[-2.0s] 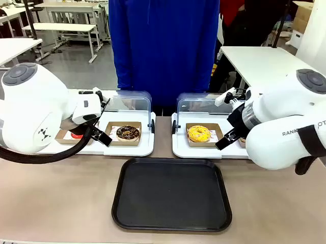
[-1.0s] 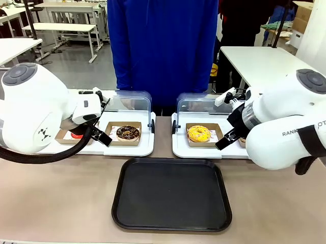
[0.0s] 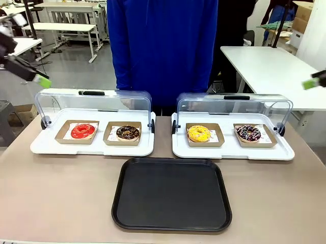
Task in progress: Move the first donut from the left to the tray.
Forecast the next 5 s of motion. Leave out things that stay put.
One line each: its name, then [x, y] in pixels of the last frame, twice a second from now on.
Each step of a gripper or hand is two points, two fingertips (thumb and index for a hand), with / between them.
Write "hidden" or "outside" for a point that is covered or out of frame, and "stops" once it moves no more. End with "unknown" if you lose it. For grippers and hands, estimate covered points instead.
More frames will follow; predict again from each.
robot's left gripper: [48, 86]/[47, 80] [16, 90]/[25, 83] [14, 86]/[22, 78] stops
robot's right gripper: [319, 78]/[309, 85] outside outside outside stops

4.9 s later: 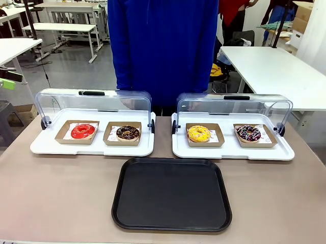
hand on the left: [133, 107]/[129, 109] [133, 107]/[129, 109] [133, 107]/[129, 109] [133, 107]/[129, 109] [127, 106]/[122, 109] [85, 84]/[82, 95] [66, 76]/[63, 90] [67, 79]/[63, 93] stops
hand on the right: [190, 108]/[193, 111] [189, 108]/[192, 111] [189, 108]/[192, 111] [189, 108]/[192, 111] [189, 108]/[192, 111] [188, 108]/[191, 111] [185, 108]/[188, 111] [181, 107]/[184, 111] [180, 107]/[183, 110] [182, 107]/[185, 110] [186, 108]/[189, 111]
robot's left gripper: [14, 87]/[22, 79] [14, 87]/[22, 79] [14, 87]/[22, 79] [14, 87]/[22, 79] [14, 87]/[22, 79] [14, 87]/[22, 79] [14, 87]/[22, 79] [14, 87]/[22, 79] [14, 87]/[22, 79] [16, 84]/[23, 75] [29, 82]/[37, 68]

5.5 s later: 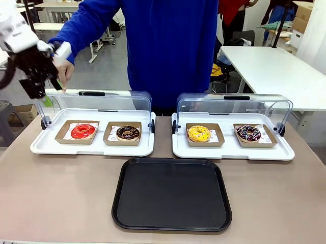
robot's left gripper: [50, 105]/[61, 90] [63, 126]/[72, 111] [64, 126]/[72, 111] [62, 131]/[69, 116] [64, 137]/[70, 121] [59, 142]/[64, 125] [59, 144]/[64, 127] [59, 146]/[65, 129] [62, 143]/[65, 135] [63, 142]/[64, 139] [63, 141]/[63, 141]

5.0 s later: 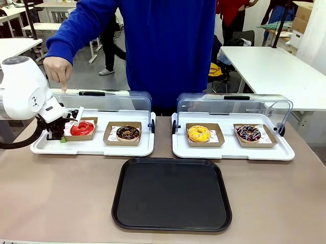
red donut in paper box: [78, 129] [77, 126] [76, 123] [77, 119] [87, 109] [111, 115] [127, 120] [132, 124] [168, 142] [184, 161] [187, 174]
hand on the left: [68, 80]/[64, 93] [90, 89]/[87, 98] [112, 97]/[109, 104] [131, 104]/[128, 108] [133, 105]/[130, 107] [132, 105]/[129, 108] [133, 105]/[130, 108] [135, 106]/[131, 109] outside outside outside
robot's left gripper: [63, 141]/[63, 141] [64, 141]/[64, 141] [64, 141]/[64, 141] [60, 130]/[60, 130] [71, 120]/[71, 119] [95, 127]/[95, 127] [112, 134]/[112, 133] [111, 135]/[112, 134] [152, 156]/[152, 156] [171, 176]/[171, 175] [161, 192]/[161, 191]

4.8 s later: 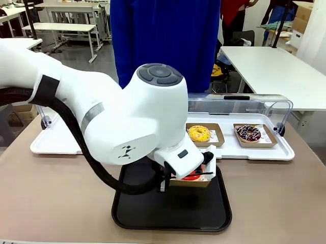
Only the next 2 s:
red donut in paper box: [190, 172] [184, 178] [179, 185] [176, 187] [176, 186]
robot's left gripper: [167, 186]/[167, 186] [157, 198]/[158, 198] [157, 205]/[157, 204] [157, 216]/[160, 192] [155, 207]/[157, 181]

